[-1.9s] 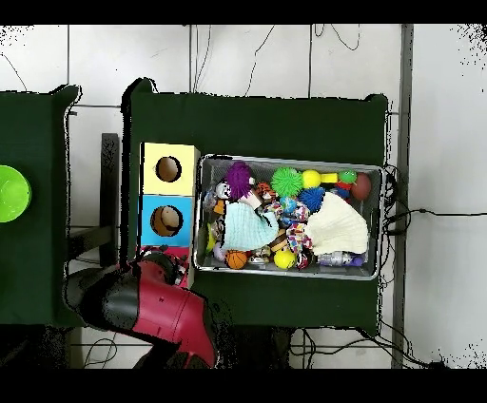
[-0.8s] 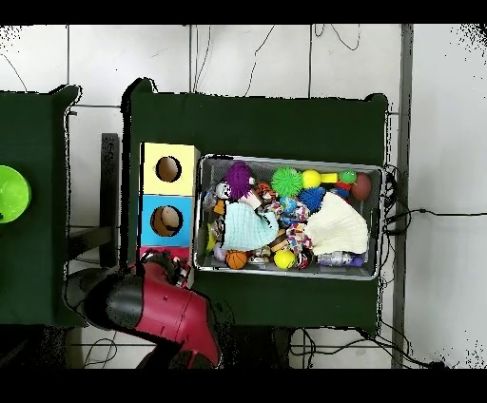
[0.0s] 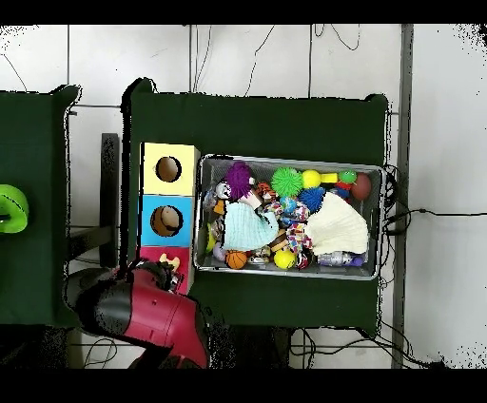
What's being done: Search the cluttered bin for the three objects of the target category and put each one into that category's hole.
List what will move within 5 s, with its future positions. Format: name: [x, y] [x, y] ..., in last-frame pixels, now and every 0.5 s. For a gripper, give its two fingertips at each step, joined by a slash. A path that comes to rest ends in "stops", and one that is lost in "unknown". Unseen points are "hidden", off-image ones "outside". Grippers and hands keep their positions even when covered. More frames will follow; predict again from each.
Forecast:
green plastic bowl: [4, 208] [7, 212] [8, 213] [8, 211] [7, 201] [2, 190] [2, 180] [2, 182] [2, 182] [2, 182] [3, 186]
gripper: [172, 265]/[172, 265] [167, 267]/[167, 267] [166, 268]/[166, 268] [181, 265]/[181, 265] [214, 248]/[214, 248] [228, 222]/[228, 222] [234, 194]/[234, 194] [239, 179]/[239, 179] [258, 177]/[258, 177] [267, 175]/[267, 175] [262, 169]/[277, 174]

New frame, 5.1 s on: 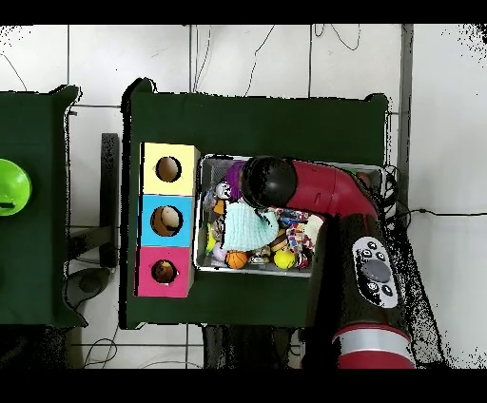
green plastic bowl: [3, 187] [5, 179] [5, 178] [1, 169] hidden hidden hidden hidden hidden hidden hidden
gripper: [262, 169]/[277, 174] [263, 168]/[279, 172] [266, 172]/[281, 176] [270, 175]/[285, 178] [268, 176]/[282, 179] [264, 180]/[278, 183] [258, 186]/[272, 188] [267, 192]/[281, 193] [276, 190]/[290, 192] [282, 189]/[295, 191] [281, 191]/[295, 193]

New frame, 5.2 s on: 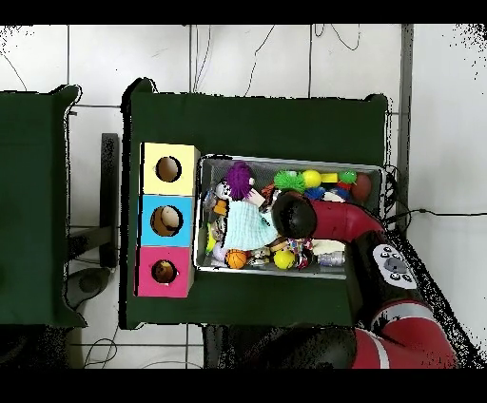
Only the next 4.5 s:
orange tiger figure: [271, 194] [269, 195] [267, 195] [264, 194] [262, 193] [261, 193] hidden hidden hidden [199, 246]
gripper: [280, 192]/[293, 194] [274, 191]/[288, 194] [268, 193]/[282, 195] [264, 193]/[277, 196] [265, 192]/[266, 192] [265, 192]/[266, 193] [263, 203]/[264, 203] [252, 212]/[254, 212] [223, 227]/[225, 228] [200, 252]/[202, 252]

